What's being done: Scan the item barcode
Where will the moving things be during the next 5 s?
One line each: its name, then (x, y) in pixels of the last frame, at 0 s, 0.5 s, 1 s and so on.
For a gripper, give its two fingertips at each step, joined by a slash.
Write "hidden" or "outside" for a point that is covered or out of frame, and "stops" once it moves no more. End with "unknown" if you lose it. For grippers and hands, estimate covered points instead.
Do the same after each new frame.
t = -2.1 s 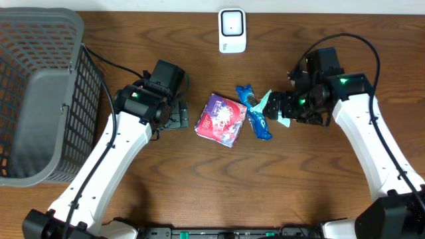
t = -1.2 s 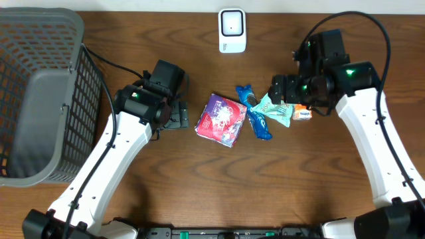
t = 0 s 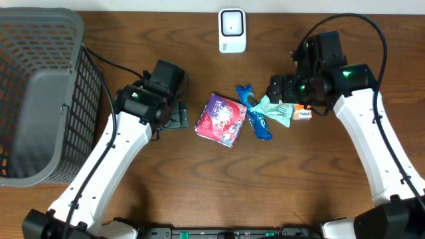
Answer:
red and purple packet: (220, 119) (220, 119) (220, 119) (220, 119) (220, 119) (219, 118) (218, 104) (222, 88) (224, 88) (220, 89) (210, 92)
robot's right gripper: (268, 91)/(300, 94) (270, 84)/(304, 84) (260, 88)/(290, 89) (255, 98)/(277, 95) (229, 113)/(251, 111) (224, 120)/(239, 122) (232, 105)/(233, 105) (222, 88)/(232, 88) (246, 80)/(262, 82) (233, 80)/(245, 82) (214, 94)/(227, 94)

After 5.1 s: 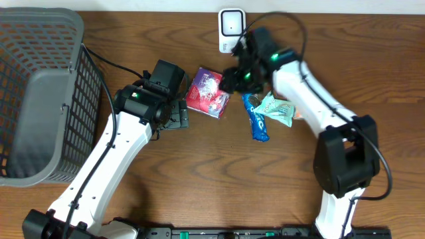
mint green packet: (276, 109) (276, 109) (276, 109) (276, 109) (276, 109) (275, 108) (269, 106) (267, 105) (269, 105) stops
small orange packet: (303, 108) (303, 108) (303, 108) (303, 108) (303, 108) (301, 108) (293, 96) (280, 87) (265, 86) (250, 85) (246, 84)
robot's right gripper: (221, 86)/(236, 87) (266, 86)/(294, 84) (292, 96)/(321, 96) (300, 95)/(322, 100) (305, 105)/(309, 107) (304, 105)/(309, 107) (295, 101)/(295, 101) (292, 78)/(292, 78) (277, 74)/(277, 74) (251, 83)/(251, 83) (249, 80)/(249, 80)

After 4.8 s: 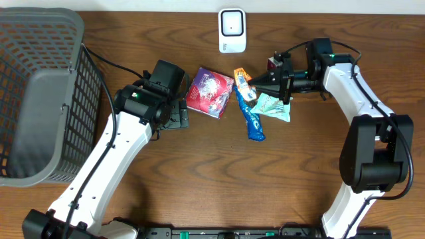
small orange packet: (244, 84) (248, 82) (269, 70) (271, 73) (274, 75) (273, 76) (260, 69) (250, 63) hidden hidden hidden
robot's right gripper: (249, 84)/(249, 84) (255, 80)/(255, 80) (275, 65)/(275, 65) (278, 78)/(294, 80) (279, 64)/(301, 70) (273, 73)/(284, 76) (260, 66)/(260, 67) (247, 61)/(247, 61) (248, 30)/(248, 30) (237, 13)/(237, 12) (234, 3)/(235, 3)

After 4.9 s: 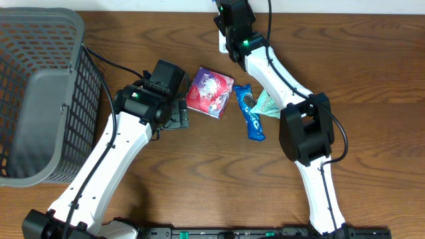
robot's right gripper: (233, 3)/(234, 2) (284, 16)/(285, 16) (396, 62)/(400, 62) (369, 62)/(394, 76) (312, 65)/(326, 71) (271, 98)/(271, 98) (282, 111)/(282, 111) (286, 102)/(286, 102) (267, 99)/(267, 99) (270, 95)/(270, 95) (265, 109)/(265, 109)

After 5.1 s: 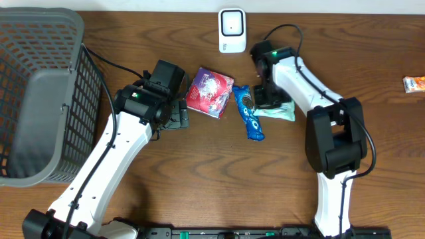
mint green packet: (275, 108) (277, 109) (282, 111) (290, 115) (303, 116) (283, 100) (274, 93) (268, 89) (264, 90) (258, 76) (256, 70)
robot's right gripper: (274, 107)/(274, 107) (287, 98)/(287, 98) (297, 112)/(302, 112) (277, 110)/(299, 99) (290, 113)/(298, 109) (279, 94)/(279, 94) (272, 79)/(283, 90) (264, 87)/(272, 91) (263, 89)/(263, 90) (256, 74)/(256, 75) (252, 70)/(252, 71)

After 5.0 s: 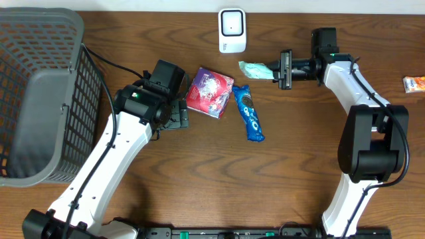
mint green packet: (256, 70) (256, 68) (240, 50) (233, 22) (248, 24) (316, 59) (401, 108) (406, 114) stops
robot's right gripper: (252, 70)/(252, 71) (253, 69)/(253, 70) (239, 47)/(239, 48) (232, 16)/(232, 16) (235, 27)/(235, 28) (344, 39)/(344, 40) (393, 70)/(412, 95) (336, 64)/(348, 84) (262, 95)/(286, 98) (238, 107)/(254, 103) (242, 118)/(254, 115)

